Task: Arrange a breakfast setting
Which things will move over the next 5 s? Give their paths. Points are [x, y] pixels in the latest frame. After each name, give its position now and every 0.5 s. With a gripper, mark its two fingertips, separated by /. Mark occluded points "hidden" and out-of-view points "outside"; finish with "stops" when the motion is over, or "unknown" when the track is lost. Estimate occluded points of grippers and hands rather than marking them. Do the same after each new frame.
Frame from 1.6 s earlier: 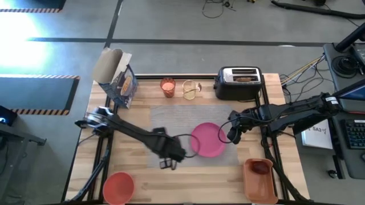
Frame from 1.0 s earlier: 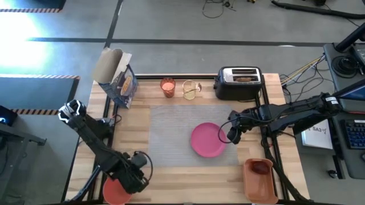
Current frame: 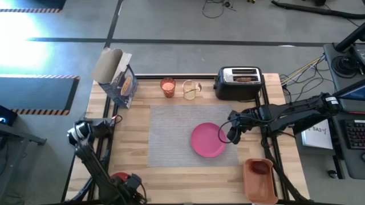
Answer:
red-orange bowl: [119, 188] [126, 179] [132, 170] [141, 158] [155, 145] [168, 131] [173, 129] [173, 132] stops
robot's left gripper: [130, 191]/[137, 197] [134, 192]/[136, 195] [136, 191]/[136, 191] [154, 167]/[154, 167] [168, 149]/[168, 149] [173, 142]/[173, 142] [177, 143]/[177, 143] [174, 146]/[174, 146] [177, 148]/[178, 152] [173, 164]/[173, 166] [176, 166]/[176, 166]

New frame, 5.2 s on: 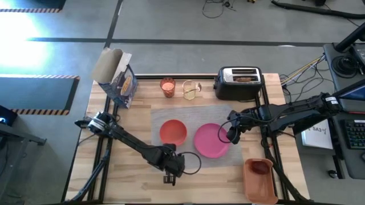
red-orange bowl: [173, 133] [172, 133] [167, 133] [162, 137] [161, 140] stops
gray placemat: [196, 137] [194, 138] [189, 140] [184, 143] stops
pink plate: [212, 141] [210, 141] [204, 146] [200, 149] stops
robot's left gripper: [176, 165]/[176, 166] [171, 164]/[171, 165] [160, 164]/[160, 164] [156, 169]/[156, 169] [159, 170]/[159, 170] [166, 167]/[166, 167] [161, 146]/[161, 152] [161, 119]/[162, 125] [171, 105]/[171, 111] [168, 93]/[169, 99] [168, 87]/[170, 93]

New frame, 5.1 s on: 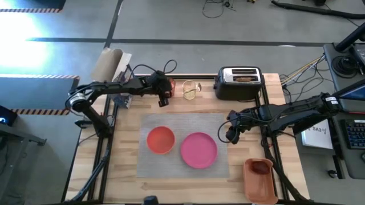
translucent orange cup: [168, 87] [165, 87] [169, 90] [174, 102] [179, 114] [179, 118] stops
robot's left gripper: [168, 88]/[170, 94] [168, 91]/[168, 91] [171, 94]/[171, 94] [175, 114]/[175, 114] [178, 121]/[178, 121] [179, 123]/[179, 123] stops

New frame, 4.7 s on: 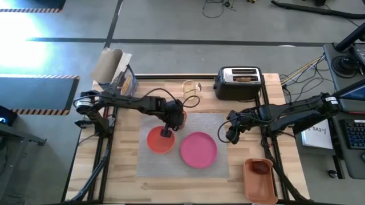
robot's left gripper: [179, 125]/[178, 125] [179, 124]/[179, 125] [182, 121]/[181, 125] [176, 118]/[175, 122] [167, 113]/[167, 118] [162, 109]/[163, 113] [154, 105]/[157, 107] [132, 110]/[139, 114] [119, 110]/[128, 112] [112, 108]/[122, 109] [110, 104]/[120, 104]

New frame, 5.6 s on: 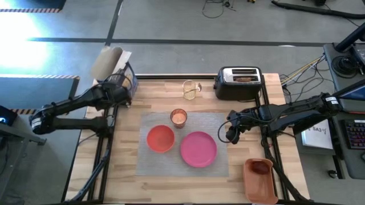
robot's left gripper: [111, 98]/[121, 98] [117, 99]/[126, 99] [122, 102]/[131, 102] [123, 106]/[132, 105] [122, 106]/[131, 105] [121, 102]/[132, 101] [120, 98]/[132, 97] [123, 95]/[134, 93] [124, 93]/[134, 92] [127, 93]/[134, 92] [128, 92]/[134, 92]

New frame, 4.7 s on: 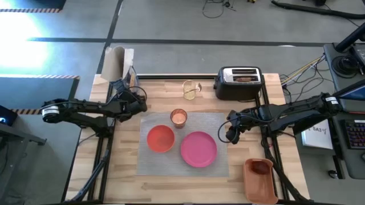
blue cereal box: [121, 79] [126, 76] [134, 74] [137, 81] [136, 97] [134, 114] [128, 129] [122, 145] [118, 158] [122, 157] [126, 156]
robot's left gripper: [127, 93]/[135, 92] [129, 93]/[135, 92] [132, 85]/[137, 87] [127, 90]/[133, 94] [125, 111]/[129, 115] [122, 127]/[126, 131] [108, 152]/[112, 157] [103, 164]/[106, 170] [105, 163]/[109, 168] [106, 163]/[110, 168] [112, 159]/[117, 163]

